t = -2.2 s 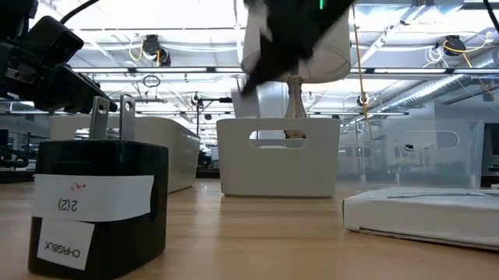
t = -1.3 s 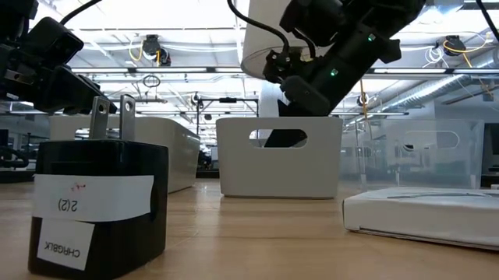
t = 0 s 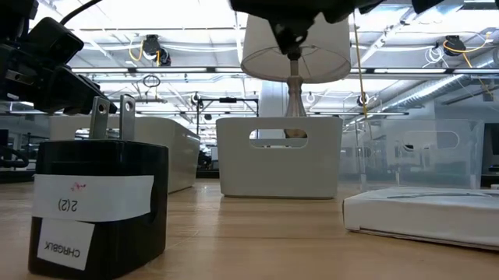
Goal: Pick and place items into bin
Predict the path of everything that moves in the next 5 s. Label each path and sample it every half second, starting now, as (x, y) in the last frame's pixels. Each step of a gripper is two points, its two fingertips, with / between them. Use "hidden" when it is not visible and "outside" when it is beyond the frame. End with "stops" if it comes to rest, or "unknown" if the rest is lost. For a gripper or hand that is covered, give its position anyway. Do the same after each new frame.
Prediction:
black charger block with labels: (100, 202) (100, 202) (119, 193) (125, 160) (116, 116) (149, 89) (244, 88) (268, 114) (272, 139) hidden hidden
robot's right gripper: outside (162, 20)/(150, 59) outside/(51, 91) (107, 191)/(121, 188) (112, 191)/(121, 189) (166, 6)/(167, 22) (269, 71)/(271, 73) (263, 123)/(268, 123) (277, 150)/(281, 148) (277, 156)/(281, 155) (276, 157)/(282, 156)

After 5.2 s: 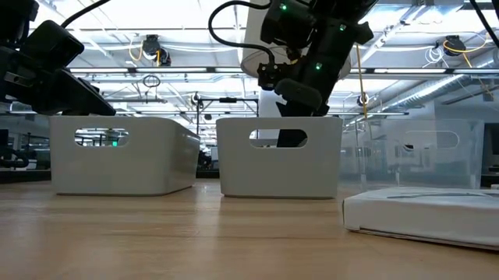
robot's left gripper: (115, 113)/(113, 113) (115, 113)/(113, 113) (115, 113)/(113, 113) (115, 114)/(113, 113) (115, 114)/(113, 113) (115, 114)/(113, 114) (116, 115)/(114, 114) (124, 114)/(123, 114) stops
robot's right gripper: (276, 157)/(282, 156) (283, 74)/(286, 80) (329, 17)/(329, 17) (428, 45)/(428, 45) outside outside outside outside outside outside outside

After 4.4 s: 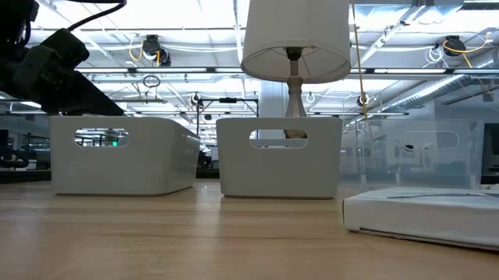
flat white and green box: hidden hidden (494, 189) (491, 167) (454, 136) (409, 104) (364, 72) (370, 98) (375, 123) (379, 146) (382, 167)
robot's left gripper: (124, 113)/(123, 112) (124, 114)/(123, 113) (124, 114)/(123, 113) (124, 114)/(123, 113) (123, 117)/(122, 116) (124, 116)/(123, 115) (127, 108)/(126, 107) (126, 109)/(126, 108) (128, 102)/(127, 101) stops
robot's right gripper: outside outside outside outside outside (415, 26)/(415, 26) (375, 50)/(375, 50) (356, 80)/(356, 80) (356, 112)/(356, 112) (373, 134)/(373, 134) (366, 139)/(369, 139)

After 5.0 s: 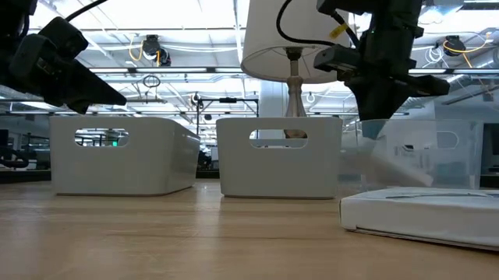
flat white and green box: (382, 167) (383, 174) (385, 180) stops
flat white box: hidden hidden hidden hidden hidden hidden hidden hidden hidden (340, 19) (358, 92)
robot's right gripper: (366, 139)/(369, 139) (342, 112)/(352, 117) outside outside outside outside outside outside outside (357, 11)/(357, 11) (379, 101)/(379, 101)

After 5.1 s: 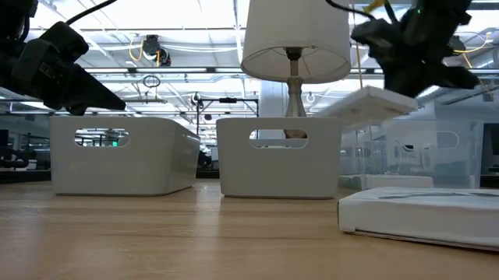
flat white box: (363, 110) (388, 127) (388, 134) (388, 137) (393, 165) (395, 170) stops
flat white box with cable picture: (423, 216) (423, 216) (423, 216) (423, 216) (423, 216) (423, 216) (423, 216) (423, 216) (423, 216) (410, 180) (390, 119)
robot's right gripper: (384, 113)/(384, 113) (415, 129)/(415, 129) (417, 133)/(417, 133) (413, 138)/(415, 138) (407, 136)/(417, 138) (349, 36)/(352, 44) outside outside outside/(451, 182) outside (492, 144)/(491, 143)

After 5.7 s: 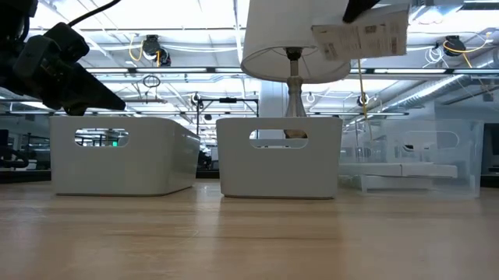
flat white box with cable picture: (362, 33) (376, 94) (390, 128) (388, 153) (387, 157) stops
robot's left gripper: (126, 105)/(125, 104) (126, 105)/(125, 104) (126, 105)/(125, 104) (126, 105)/(125, 104) (125, 105)/(124, 104) (109, 53)/(109, 53) (127, 60)/(126, 60) (140, 75)/(140, 75) (123, 40)/(123, 40) (103, 30)/(103, 30) (102, 48)/(102, 48)
robot's right gripper: (349, 22)/(349, 22) (356, 85)/(356, 85) (369, 131)/(369, 131) (356, 132)/(361, 133) (338, 99)/(344, 101) (378, 4)/(378, 4) (408, 27)/(408, 27) (410, 32)/(410, 32) (410, 48)/(410, 48) (412, 45)/(412, 45) (400, 62)/(400, 62)

